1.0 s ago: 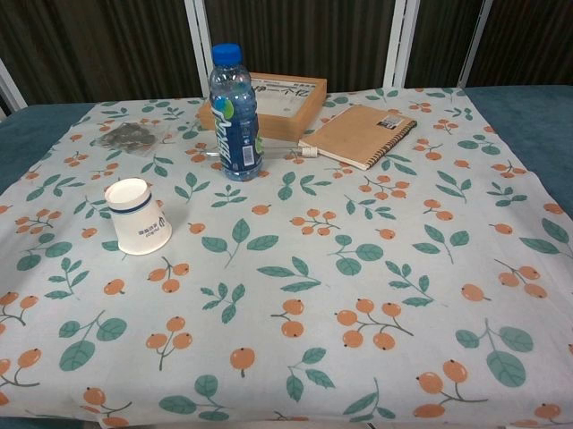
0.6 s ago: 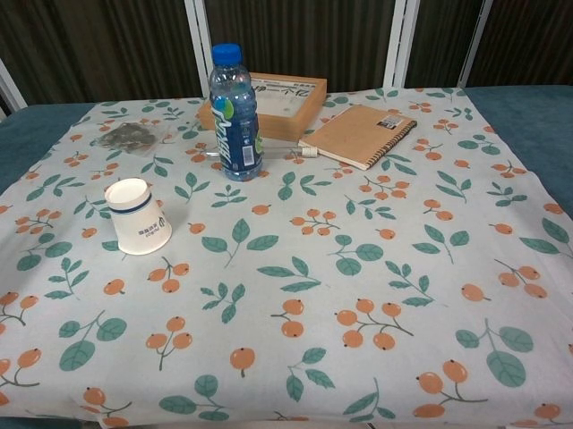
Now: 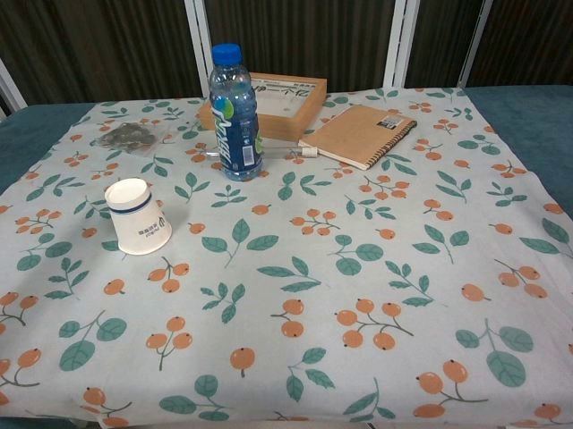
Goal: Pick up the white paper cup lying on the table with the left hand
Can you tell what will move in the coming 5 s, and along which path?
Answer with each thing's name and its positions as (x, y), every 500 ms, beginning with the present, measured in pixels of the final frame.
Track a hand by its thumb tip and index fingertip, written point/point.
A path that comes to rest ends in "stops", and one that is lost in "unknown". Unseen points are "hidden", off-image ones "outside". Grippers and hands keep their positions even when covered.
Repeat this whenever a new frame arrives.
white paper cup: (138, 217) (138, 217) (138, 217) (138, 217) (143, 213) (169, 194) (169, 210) (167, 215) (180, 206) (187, 200) (187, 200)
left robot hand: outside (56, 217)/(115, 139) (106, 224)/(164, 159) (125, 229)/(183, 174) (127, 223)/(160, 197) (157, 203)/(181, 176) (153, 228)/(181, 190) (139, 226)/(177, 164) (150, 224)/(201, 170) (181, 226)/(225, 174) (181, 223)/(225, 172)

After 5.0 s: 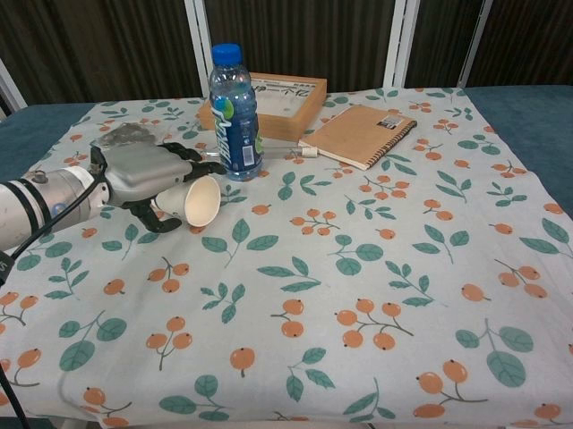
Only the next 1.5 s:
left robot hand: (181, 223)/(225, 172) (188, 214)/(218, 178) (189, 201)/(209, 163) (176, 212)/(189, 160)

